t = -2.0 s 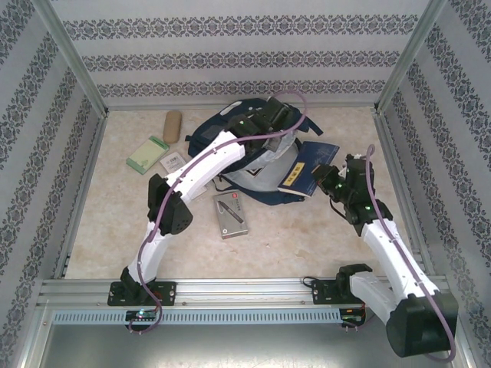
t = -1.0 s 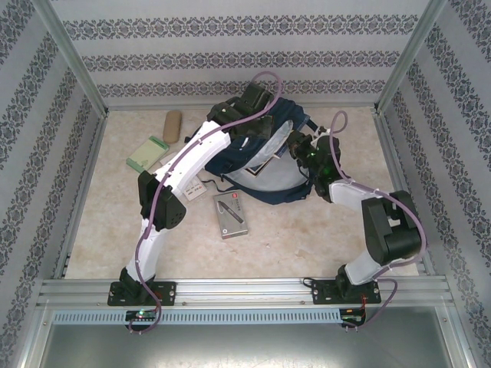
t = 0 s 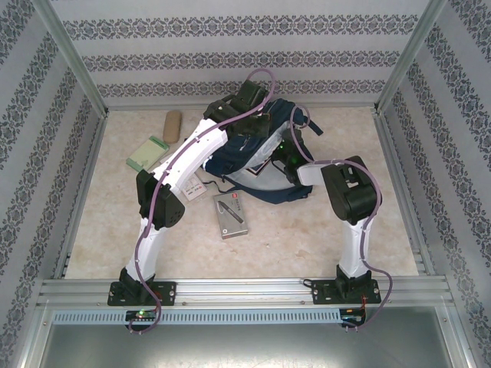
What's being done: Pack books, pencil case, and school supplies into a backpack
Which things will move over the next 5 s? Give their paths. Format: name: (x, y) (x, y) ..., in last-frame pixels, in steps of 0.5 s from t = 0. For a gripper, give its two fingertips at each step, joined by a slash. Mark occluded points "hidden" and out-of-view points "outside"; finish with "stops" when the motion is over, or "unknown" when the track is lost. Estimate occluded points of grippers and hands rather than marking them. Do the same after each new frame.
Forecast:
left gripper: (270, 126)/(269, 129) (270, 126)/(269, 129) (270, 127)/(269, 131) (270, 128)/(269, 131) (270, 128)/(269, 131) (269, 128)/(269, 131) (267, 127)/(266, 130) (259, 122)/(259, 125) stops
right gripper: (271, 155)/(273, 151) (277, 154)/(287, 140) (276, 158)/(286, 146) (277, 160)/(285, 152) (274, 159)/(280, 152) (273, 159)/(279, 152) (268, 166)/(276, 153) (241, 222)/(239, 202) (219, 233)/(216, 215) (215, 233)/(211, 214) (213, 232)/(208, 214)

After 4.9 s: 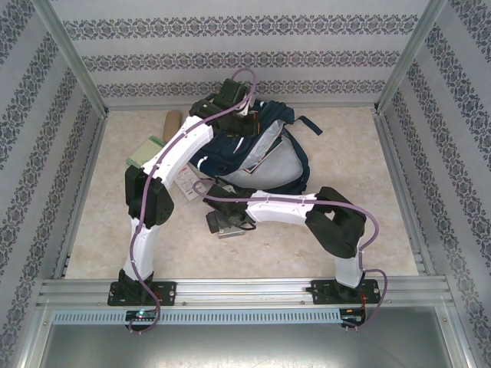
gray pen box: (228, 215) (231, 214) (240, 221) (244, 224) (244, 224) (244, 224) (259, 199) (277, 173) (282, 159) (279, 156) (278, 156)
right gripper: (212, 232)/(207, 214) (216, 231)/(212, 213) (236, 211)/(235, 192) (235, 221)/(233, 201) (229, 239)/(225, 219) (230, 241)/(226, 223) (242, 213)/(239, 194) (259, 174)/(264, 157) (266, 155)/(274, 141) stops

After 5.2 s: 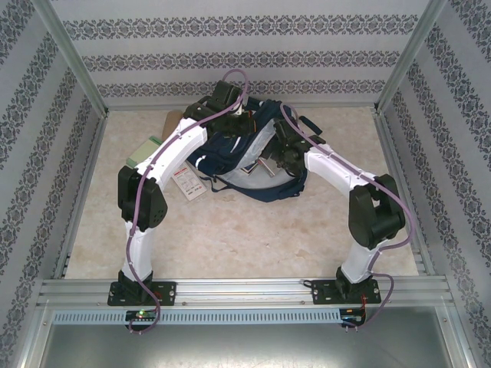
gray pen box: (278, 156) (278, 156) (278, 156) (281, 156) (285, 158) (276, 164) (285, 170) (282, 170) (279, 170) hidden hidden
left gripper: (255, 121)/(255, 124) (255, 123)/(255, 126) (253, 124)/(253, 127) (250, 126)/(250, 129) (250, 128)/(250, 131) (247, 128)/(247, 131) (250, 127)/(250, 130) (249, 123)/(249, 134) (249, 120)/(249, 138) (171, 120)/(172, 136) (156, 122)/(159, 136)
right gripper: (262, 156)/(271, 140) (283, 163)/(288, 146) (289, 168)/(291, 151) (301, 163)/(302, 156) (307, 162)/(310, 158) (298, 165)/(300, 160) (307, 163)/(309, 156) (292, 172)/(295, 158) (277, 181)/(281, 159) (265, 186)/(268, 167) (244, 191)/(244, 169)

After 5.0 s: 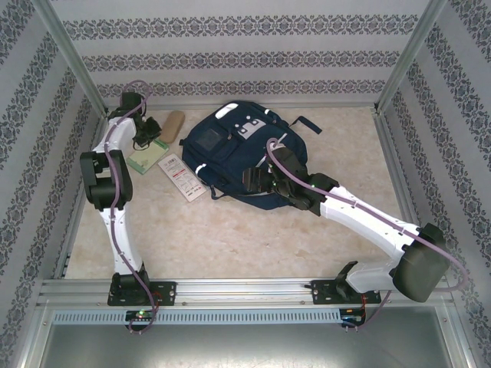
green notepad: (148, 155) (147, 159) (153, 182) (160, 206) (163, 217) (163, 217) (162, 217) (161, 216) (159, 216) (159, 215) (171, 204)
flat white stationery packet: (183, 176) (183, 178) (198, 196) (214, 215) (221, 224) stops
left gripper: (156, 120)/(160, 134) (156, 140)/(144, 156) (159, 164)/(147, 180) (163, 189)/(151, 203) (156, 204)/(146, 219) (149, 209)/(142, 225) (149, 211)/(143, 226) (148, 212)/(143, 226) (149, 212)/(143, 226) (149, 211)/(142, 226) (150, 195)/(141, 211)
right gripper: (245, 191)/(245, 169) (240, 187)/(240, 165) (223, 189)/(222, 168) (205, 192)/(203, 172) (187, 199)/(184, 181) (175, 209)/(172, 193) (171, 213)/(169, 197) (168, 210)/(167, 195) (167, 206)/(167, 196) (168, 206)/(168, 201) (182, 195)/(182, 191)

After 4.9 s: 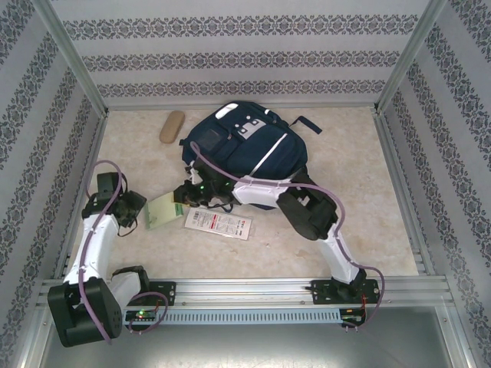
green notepad: (165, 210) (213, 166) (261, 169) (310, 173) (318, 174) (310, 173) (289, 162) hidden hidden hidden hidden
left gripper: (147, 199)/(137, 216) (170, 165)/(162, 179) (223, 167)/(215, 180) (276, 170)/(268, 180) (282, 175)/(278, 178) (277, 157)/(274, 159) (271, 139)/(269, 142) (268, 130)/(267, 133) (266, 126)/(265, 129) (265, 124)/(264, 127) (263, 128)/(262, 135)
right gripper: (174, 200)/(174, 196) (230, 162)/(231, 158) (275, 170)/(276, 167) (319, 179)/(322, 176) (327, 181)/(329, 178) (319, 178)/(322, 175) (301, 165)/(303, 162) (285, 151)/(287, 148) (273, 150)/(276, 146) (277, 145)/(283, 133) (283, 152)/(293, 137)

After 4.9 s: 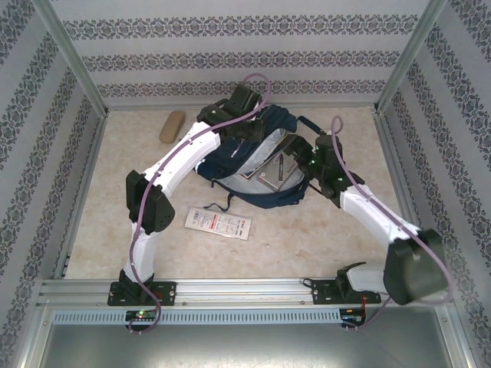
tan pencil case: (172, 127) (172, 127) (172, 127) (172, 127) (172, 127) (171, 127) (170, 129) (160, 155) (171, 197) (173, 202) (173, 202)
left gripper: (263, 130)/(262, 134) (249, 114)/(249, 134) (205, 104)/(208, 123) (197, 110)/(195, 128) (189, 116)/(183, 133) (183, 122)/(173, 137) (181, 127)/(169, 139) (172, 155)/(159, 166) (186, 201)/(173, 212) (186, 189)/(174, 201) (162, 173)/(151, 186)
right gripper: (283, 149)/(294, 135) (275, 164)/(282, 146) (257, 171)/(261, 151) (254, 170)/(258, 150) (251, 170)/(254, 149) (248, 170)/(251, 149) (247, 170)/(250, 150) (228, 176)/(230, 155) (216, 180)/(216, 158) (204, 193)/(203, 173) (182, 206)/(177, 188)

